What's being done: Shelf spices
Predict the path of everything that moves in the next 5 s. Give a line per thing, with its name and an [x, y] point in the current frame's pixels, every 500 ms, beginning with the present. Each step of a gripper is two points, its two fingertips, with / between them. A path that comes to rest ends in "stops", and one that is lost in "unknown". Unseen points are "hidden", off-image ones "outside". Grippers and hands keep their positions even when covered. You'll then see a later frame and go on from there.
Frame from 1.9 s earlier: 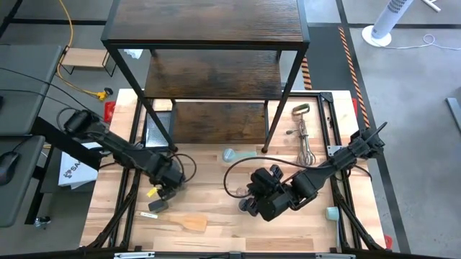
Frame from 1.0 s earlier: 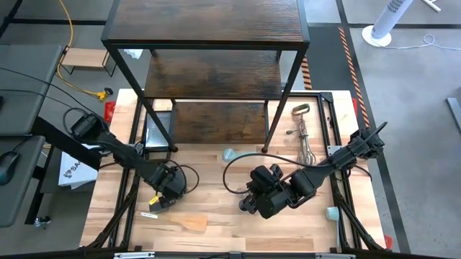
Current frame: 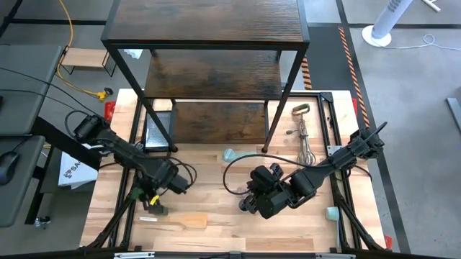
green-capped spice bottle: [143, 195] [141, 201] [148, 206] [147, 208] hidden hidden hidden hidden hidden hidden hidden
robot's left gripper: [137, 188]/[139, 197] [144, 194]/[144, 195] [156, 189]/[156, 189] [150, 201]/[150, 201] [144, 208]/[144, 208] [148, 208]/[148, 208] [161, 196]/[161, 196] [163, 180]/[163, 180] [156, 182]/[156, 182] [182, 187]/[182, 187] [162, 181]/[162, 181]

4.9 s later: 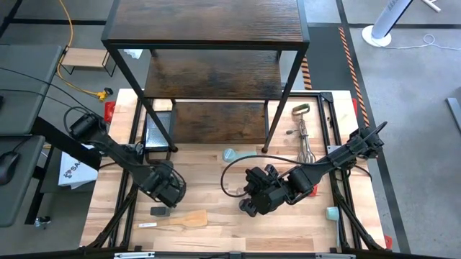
green-capped spice bottle: hidden hidden [190, 188] [195, 185] [195, 185] [195, 185] hidden hidden hidden [214, 180] [222, 176]
robot's left gripper: [166, 181]/[166, 181] [171, 183]/[171, 183] [199, 171]/[199, 171] [186, 179]/[187, 180] [183, 181]/[190, 191] [184, 185]/[195, 196] [184, 184]/[195, 196] [188, 181]/[192, 189] [202, 172]/[201, 182] [212, 176]/[212, 186] [218, 170]/[218, 180]
robot's right gripper: [244, 188]/[244, 188] [245, 190]/[245, 190] [244, 191]/[244, 191] [238, 191]/[238, 191] [240, 193]/[240, 193] [243, 193]/[243, 193] [243, 193]/[243, 193] [241, 190]/[241, 190] [232, 196]/[232, 189] [227, 191]/[227, 173] [226, 184]/[226, 165]

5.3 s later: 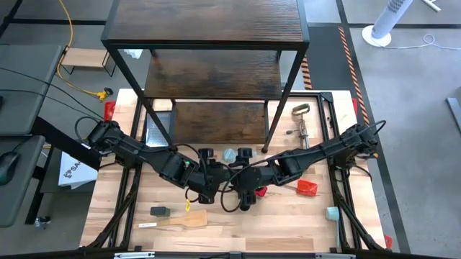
green-capped spice bottle: [224, 176] [225, 175] [228, 176] [212, 150] [205, 138] [204, 135] [203, 131] [199, 131] [185, 146] [172, 176] [175, 188]
robot's left gripper: [220, 168]/[221, 179] [220, 169]/[221, 179] [195, 162]/[200, 180] [183, 158]/[186, 161] [186, 134]/[189, 146] [200, 124]/[196, 136] [203, 118]/[199, 131] [202, 115]/[201, 123] [190, 131]/[190, 140] [176, 176]/[178, 184] [181, 179]/[184, 187]
robot's right gripper: [229, 186]/[228, 167] [226, 179]/[226, 168] [230, 181]/[232, 170] [205, 164]/[210, 154] [203, 134]/[207, 127] [207, 131]/[209, 123] [204, 137]/[205, 130] [204, 139]/[206, 130] [213, 150]/[218, 133] [230, 168]/[237, 154] [223, 175]/[233, 162]

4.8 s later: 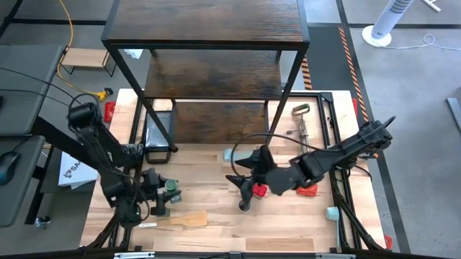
three-tier wooden shelf with black frame: [212, 72] [212, 72] [212, 72] [212, 72] [212, 72] [212, 72] [212, 72] [219, 70] [227, 68] [234, 66] [235, 65]
robot's left gripper: [178, 183]/[181, 191] [183, 178]/[186, 186] [183, 179]/[189, 190] [179, 167]/[182, 177] [167, 140]/[167, 140] [170, 176]/[170, 176] [155, 128]/[155, 128] [145, 99]/[145, 99] [166, 102]/[166, 102] [171, 103]/[171, 103] [160, 95]/[160, 95]
robot's right gripper: [226, 176]/[235, 162] [222, 172]/[232, 160] [221, 167]/[231, 155] [237, 176]/[246, 168] [296, 182]/[296, 182] [312, 150]/[312, 150] [314, 138]/[314, 138] [314, 115]/[314, 115] [295, 112]/[295, 112] [292, 105]/[292, 105] [307, 120]/[307, 120]

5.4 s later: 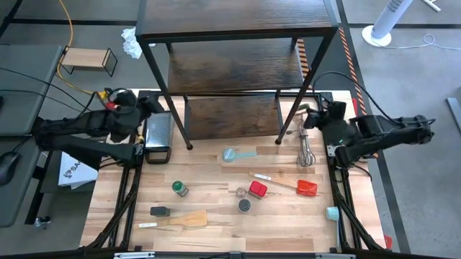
three-tier wooden shelf with black frame: [235, 65] [235, 71] [234, 76] [234, 81] [235, 84] stops
robot's left gripper: [159, 93]/[159, 93] [168, 90]/[168, 90] [176, 101]/[176, 101] [178, 116]/[178, 116] [179, 126]/[179, 126] [165, 119]/[165, 119] [159, 145]/[159, 145] [145, 181]/[145, 181] [152, 231]/[152, 231] [161, 238]/[161, 238] [173, 230]/[173, 230]
robot's right gripper: [307, 108]/[307, 108] [294, 96]/[294, 96] [286, 110]/[286, 110] [285, 123]/[285, 123] [286, 123]/[286, 123] [296, 114]/[296, 114] [303, 122]/[303, 122] [315, 164]/[315, 164] [312, 206]/[312, 206] [287, 244]/[287, 244] [288, 229]/[288, 229]

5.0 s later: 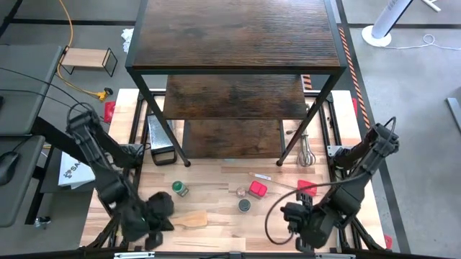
robot's left gripper: [173, 230]/[173, 230] [159, 233]/[159, 233] [138, 217]/[138, 217] [139, 209]/[142, 217] [159, 190]/[164, 205] [164, 178]/[174, 190] [171, 179]/[181, 190] [176, 185]/[186, 195] [178, 188]/[187, 197] [178, 190]/[189, 197] [182, 190]/[192, 196]
robot's right gripper: [288, 229]/[288, 229] [297, 238]/[297, 238] [290, 231]/[290, 231] [278, 225]/[278, 218] [271, 218]/[274, 202] [265, 210]/[270, 195] [259, 216]/[264, 202] stops

